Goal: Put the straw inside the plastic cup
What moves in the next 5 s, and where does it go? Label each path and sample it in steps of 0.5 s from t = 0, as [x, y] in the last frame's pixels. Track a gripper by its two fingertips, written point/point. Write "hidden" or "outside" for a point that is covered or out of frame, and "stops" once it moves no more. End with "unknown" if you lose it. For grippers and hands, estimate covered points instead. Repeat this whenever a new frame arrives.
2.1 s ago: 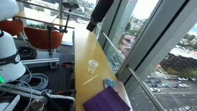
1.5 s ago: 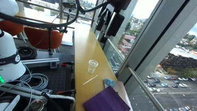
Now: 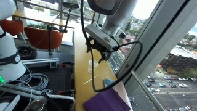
white straw: [91, 80] [91, 80] [91, 80] [91, 80] [91, 80] [91, 80] [92, 82] [94, 78] [95, 71] [97, 59] [99, 49]
gripper: [99, 62]/[88, 53] [103, 70]/[93, 62] [98, 71]/[90, 66] [98, 77]/[91, 71] [96, 80]/[89, 75] [94, 80]/[91, 78] [95, 80]/[95, 80] [97, 80]/[97, 80] [98, 73]/[98, 72] [94, 61]/[94, 61] [101, 46]/[101, 46]

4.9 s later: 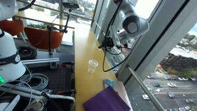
white straw: [99, 48] [100, 50] [100, 52] [96, 55] [93, 57] [92, 58] [93, 59] [93, 60] [92, 61] stops
gripper: [99, 48]/[99, 48] [101, 49]/[101, 49] [98, 50]/[98, 50] [93, 54]/[93, 54] [91, 56]/[91, 56] [91, 58]/[91, 58] [93, 58]/[93, 58] [93, 59]/[93, 59] [92, 60]/[92, 60] stops

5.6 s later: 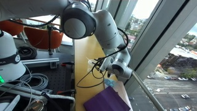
gripper: [92, 63]/[94, 60] [93, 59]/[97, 52] [91, 50]/[92, 39] [86, 50]/[84, 40] [84, 53]/[83, 44] [88, 55]/[86, 46] [90, 57]/[85, 49] [93, 54]/[86, 47] [94, 55]/[86, 49] [98, 55]/[90, 51] [95, 55]/[86, 52]

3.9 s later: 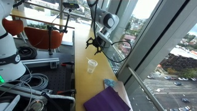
gripper: [94, 55]/[86, 49] [97, 55]/[89, 50] [96, 55]/[87, 52] [92, 54]/[83, 51] [92, 56]/[84, 54] [92, 59]/[85, 58] [92, 60]/[86, 59] [97, 57]/[91, 57] [103, 52]/[98, 53] stops

